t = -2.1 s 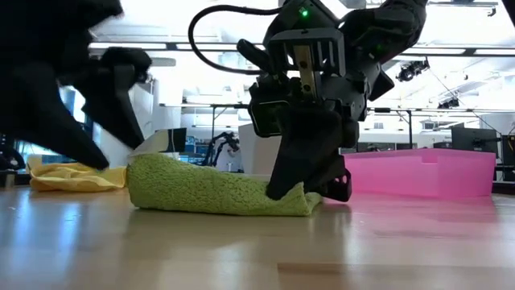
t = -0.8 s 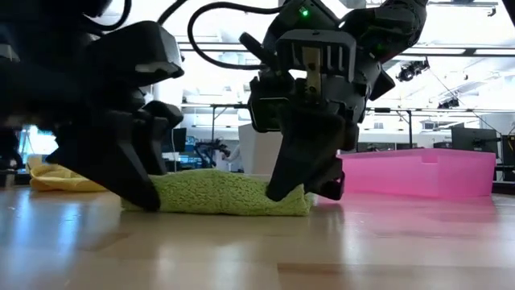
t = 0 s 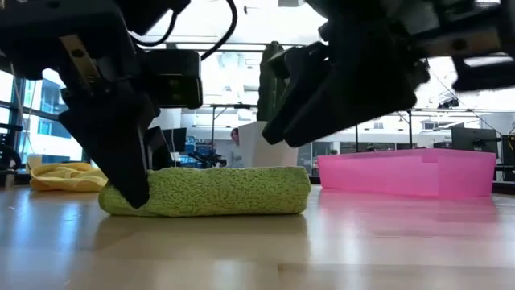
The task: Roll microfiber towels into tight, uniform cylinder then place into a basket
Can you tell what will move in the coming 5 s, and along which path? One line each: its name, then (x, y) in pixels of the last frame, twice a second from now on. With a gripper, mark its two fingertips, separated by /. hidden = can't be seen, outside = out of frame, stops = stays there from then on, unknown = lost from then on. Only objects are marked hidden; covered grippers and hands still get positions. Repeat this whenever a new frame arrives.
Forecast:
green microfiber towel: (205, 192) (205, 191) (204, 190) (205, 190) (205, 191) (205, 194) (206, 196) (204, 195) (200, 188) (194, 190) (197, 192)
robot's left gripper: (131, 214)/(131, 213) (140, 212)/(140, 211) (142, 212)/(141, 211) (143, 212)/(142, 210) (143, 211)/(142, 210) (143, 211)/(143, 210) (144, 203)/(143, 201) (148, 204)/(138, 196) (136, 144)/(113, 141) (126, 130)/(96, 139) (157, 178)/(130, 197)
robot's right gripper: (282, 140)/(266, 138) (282, 194)/(270, 183) (268, 181)/(259, 169) (275, 187)/(257, 169) (272, 179)/(255, 157) (276, 214)/(261, 188) (278, 218)/(270, 203) (281, 219)/(280, 218) (267, 216)/(267, 216) (253, 197)/(253, 197) (251, 193)/(251, 193)

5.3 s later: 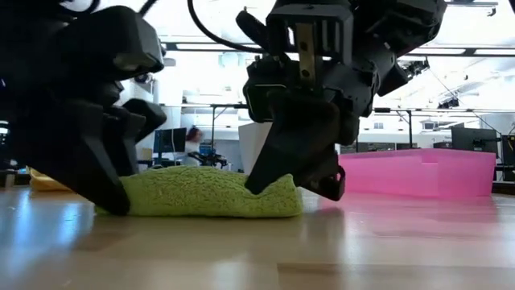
green microfiber towel: (200, 193) (183, 193) (186, 194) (190, 197) (196, 197) (214, 191) (216, 190) (207, 194) (204, 196) (194, 198) (174, 196)
robot's left gripper: (118, 210)/(104, 214) (81, 221)/(78, 220) (111, 213)/(109, 211) (117, 210)/(115, 208) (118, 205)/(116, 202) (154, 193)/(138, 186) (85, 112)/(53, 96) (101, 149)/(61, 159) (134, 143)/(102, 159) (144, 188)/(107, 202) (65, 216)/(17, 205)
robot's right gripper: (251, 191)/(253, 194) (274, 107)/(258, 128) (274, 168)/(260, 159) (288, 203)/(267, 186) (280, 222)/(273, 212) (288, 230)/(288, 230) (280, 216)/(280, 216) (270, 206)/(270, 206) (272, 204)/(272, 204) (270, 202)/(270, 202) (276, 190)/(271, 204)

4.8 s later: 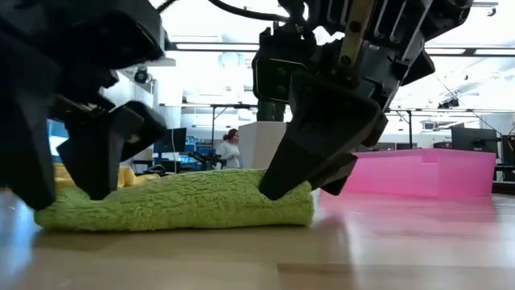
green microfiber towel: (179, 201) (167, 188) (167, 194) (167, 193) (167, 194) (163, 197) (159, 201) (162, 201) (158, 194) (159, 184) (171, 193)
robot's left gripper: (78, 212)/(11, 207) (72, 218)/(45, 204) (90, 216)/(72, 201) (94, 215)/(76, 200) (95, 214)/(77, 199) (97, 214)/(79, 199) (97, 213)/(80, 198) (107, 195)/(92, 168) (132, 148)/(107, 125) (94, 93)/(34, 91) (122, 153)/(76, 168)
robot's right gripper: (268, 197)/(268, 202) (286, 140)/(266, 152) (307, 130)/(279, 130) (277, 143)/(244, 123) (261, 156)/(238, 134) (266, 195)/(246, 168) (270, 216)/(254, 190) (269, 217)/(268, 215) (299, 246)/(299, 246) (274, 213)/(274, 213) (274, 204)/(274, 204)

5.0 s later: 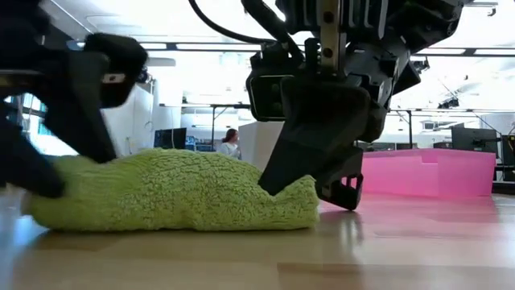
green microfiber towel: (171, 193) (188, 188) (199, 187) (188, 195) (188, 195) (182, 199) (180, 202) (179, 193) (159, 190) (167, 187) (176, 197)
robot's left gripper: (122, 153)/(76, 168) (141, 206)/(110, 206) (113, 222)/(91, 211) (113, 217)/(98, 198) (127, 214)/(118, 195) (129, 214)/(120, 194) (132, 213)/(124, 193) (137, 162)/(123, 135) (118, 118)/(70, 102) (114, 97)/(58, 94) (132, 190)/(79, 198)
robot's right gripper: (274, 204)/(274, 204) (280, 199)/(280, 216) (318, 49)/(292, 89) (352, 23)/(307, 44) (325, 123)/(282, 125) (286, 191)/(265, 173) (288, 237)/(275, 219) (303, 251)/(302, 251) (289, 233)/(289, 233) (269, 208)/(270, 210) (267, 206)/(268, 210)

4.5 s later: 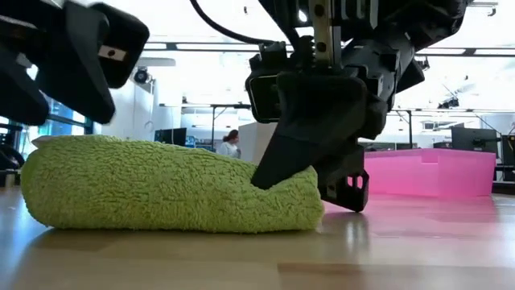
green microfiber towel: (167, 187) (176, 197) (182, 195) (185, 193) (190, 195) (195, 197) (201, 194) (207, 186) (216, 182) (220, 194) (221, 191)
robot's left gripper: (114, 97)/(58, 94) (132, 190)/(79, 198) (115, 223)/(79, 211) (138, 219)/(122, 202) (139, 218)/(124, 198) (150, 203)/(135, 172) (150, 196)/(123, 163) (155, 107)/(106, 84) (181, 124)/(148, 135) (170, 199)/(147, 205) (166, 214)/(158, 214)
robot's right gripper: (269, 208)/(270, 210) (267, 206)/(268, 210) (291, 72)/(261, 102) (302, 121)/(268, 110) (268, 184)/(252, 167) (300, 224)/(272, 200) (296, 221)/(295, 220) (303, 229)/(303, 230) (287, 206)/(288, 207) (286, 195)/(286, 205) (265, 124)/(248, 128)

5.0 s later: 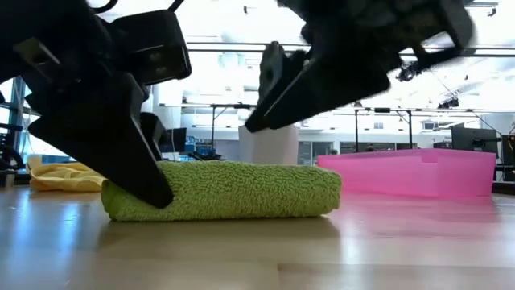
green microfiber towel: (221, 191) (220, 191) (218, 192) (213, 189) (283, 155) (358, 118) (378, 135) (381, 165) (375, 172) (370, 173) (370, 173)
pink plastic basket: (407, 172) (407, 172) (407, 172) (407, 172) (407, 172) (407, 172) (407, 172) (404, 172) (397, 172) (393, 172) (393, 172)
robot's left gripper: (166, 214)/(158, 214) (173, 214)/(173, 208) (176, 211)/(172, 203) (173, 193)/(159, 184) (146, 145)/(131, 135) (153, 136)/(141, 126) (156, 135)/(144, 127) (151, 138)/(138, 132) (151, 138)/(139, 132) (156, 141)/(146, 135) (133, 162)/(131, 170)
robot's right gripper: (265, 124)/(248, 128) (256, 186)/(246, 164) (242, 211)/(238, 191) (253, 228)/(252, 227) (296, 155)/(296, 155) (361, 103)/(361, 103) (379, 129)/(379, 129) (385, 165)/(385, 165) (381, 184)/(387, 180) (361, 164)/(372, 157) (366, 130)/(372, 121)

